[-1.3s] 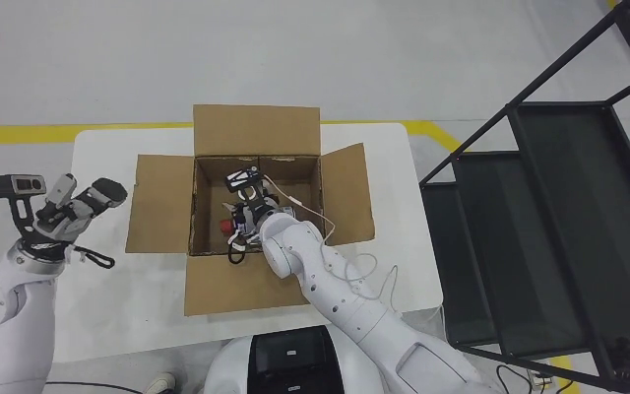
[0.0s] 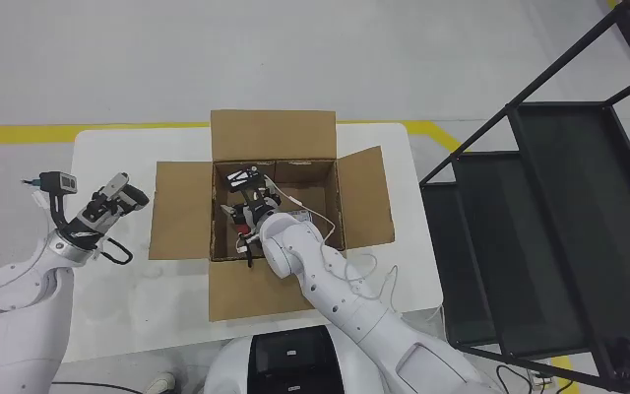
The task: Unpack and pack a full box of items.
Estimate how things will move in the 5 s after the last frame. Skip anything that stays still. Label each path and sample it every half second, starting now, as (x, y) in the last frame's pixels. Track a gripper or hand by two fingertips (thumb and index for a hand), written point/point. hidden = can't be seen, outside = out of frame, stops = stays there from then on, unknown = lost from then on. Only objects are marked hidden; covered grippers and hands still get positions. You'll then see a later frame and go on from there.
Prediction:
robot's left gripper: (144, 187)/(123, 176) (149, 181)/(106, 168) stops
robot's right gripper: (220, 209)/(270, 185) (220, 209)/(270, 185) (224, 210)/(274, 188) (224, 210)/(274, 188) (224, 210)/(274, 188) (238, 209)/(287, 189) (258, 194)/(280, 189) (255, 196)/(274, 191) (259, 196)/(272, 193) (262, 188)/(263, 188) (266, 194)/(267, 194)

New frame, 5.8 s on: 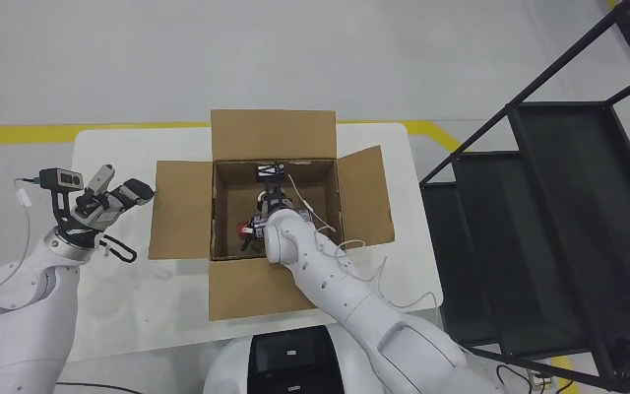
small tape roll: (265, 198) (265, 198) (261, 197) (257, 194) (255, 196) (263, 202) (262, 208) (262, 208) (262, 208) (265, 208) (312, 231)
robot's right gripper: (264, 194)/(275, 193) (267, 195)/(279, 194) (268, 195)/(269, 195) (264, 190)/(265, 190) (263, 192)/(263, 192) (270, 199)/(271, 198) (268, 203)/(269, 203) (268, 203)/(269, 203) (268, 203)/(269, 203) (269, 203)/(269, 203) (303, 232)/(304, 232)

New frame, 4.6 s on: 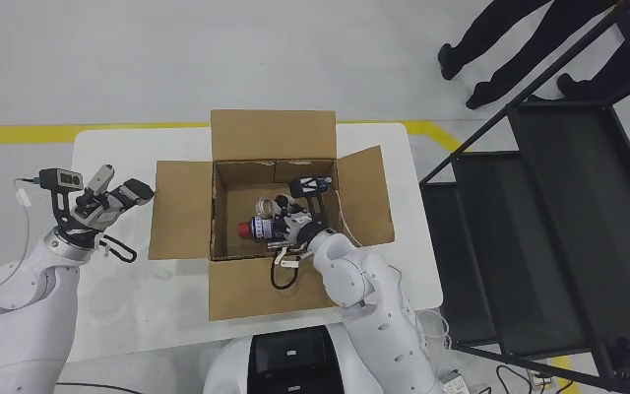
small tape roll: (266, 208) (323, 237) (346, 242) (411, 223) (417, 215) (407, 227) (393, 243) (389, 241) (389, 241) hidden hidden
robot's right gripper: (271, 203)/(272, 203) (319, 233)/(319, 233) (349, 234)/(349, 234) (411, 217)/(411, 217) (424, 210)/(424, 210) (416, 222)/(417, 223) (396, 232)/(402, 233) (403, 218)/(444, 228) (370, 217)/(412, 198) (355, 221)/(398, 199) (355, 221)/(398, 199)

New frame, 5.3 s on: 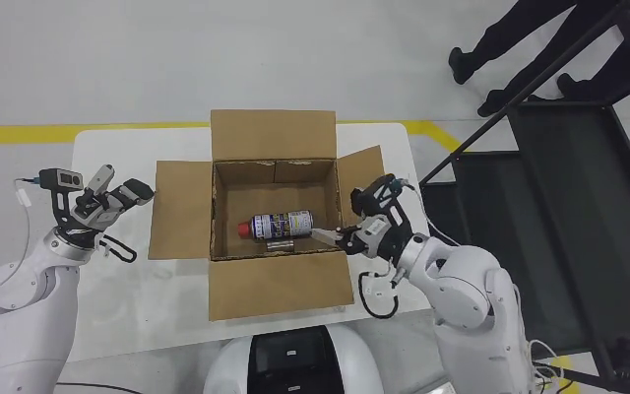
robot's right gripper: (310, 235)/(355, 195) (289, 239)/(315, 182) (287, 235)/(310, 178) (276, 232)/(285, 175) (283, 244)/(282, 191) (282, 245)/(282, 199) (278, 242)/(279, 198) (274, 246)/(274, 194) (280, 239)/(282, 188) (282, 241)/(285, 197) (279, 242)/(285, 201)

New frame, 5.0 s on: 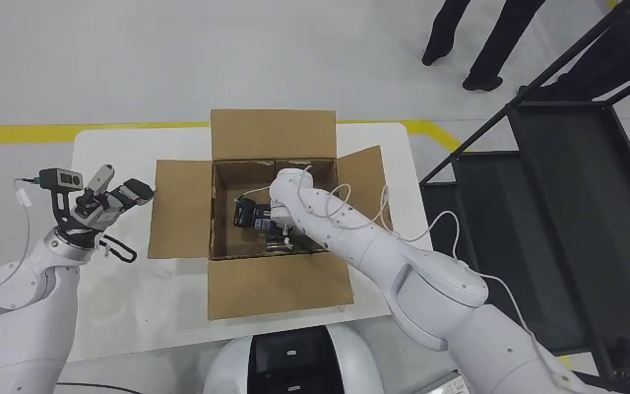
spray can with red cap: (276, 220) (273, 217) (277, 211) (289, 201) (301, 192) (394, 163) (424, 170) (442, 170) (434, 179) (426, 188) (422, 193)
robot's right gripper: (279, 242)/(285, 201) (273, 234)/(278, 208) (277, 229)/(284, 200) (294, 219)/(310, 187) (292, 219)/(309, 187) (370, 175)/(400, 154) (399, 178)/(430, 162) (416, 174)/(447, 161) (405, 193)/(430, 184) (404, 194)/(429, 184) (402, 195)/(425, 187)

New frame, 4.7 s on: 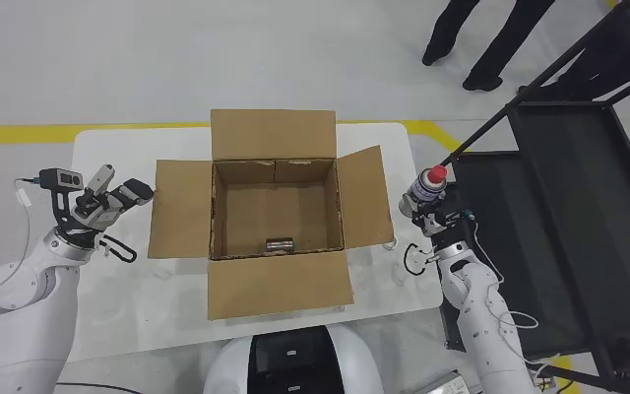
spray can with red cap: (423, 191) (422, 194) (420, 197) (417, 201) stops
robot's right gripper: (404, 193)/(429, 184) (401, 195)/(424, 189) (403, 195)/(425, 191) (400, 199)/(422, 195) (394, 207)/(432, 199) (416, 215)/(457, 196) (415, 219)/(467, 189) (415, 218)/(467, 187) (384, 211)/(436, 165) (339, 234)/(377, 178) (339, 235)/(376, 178)

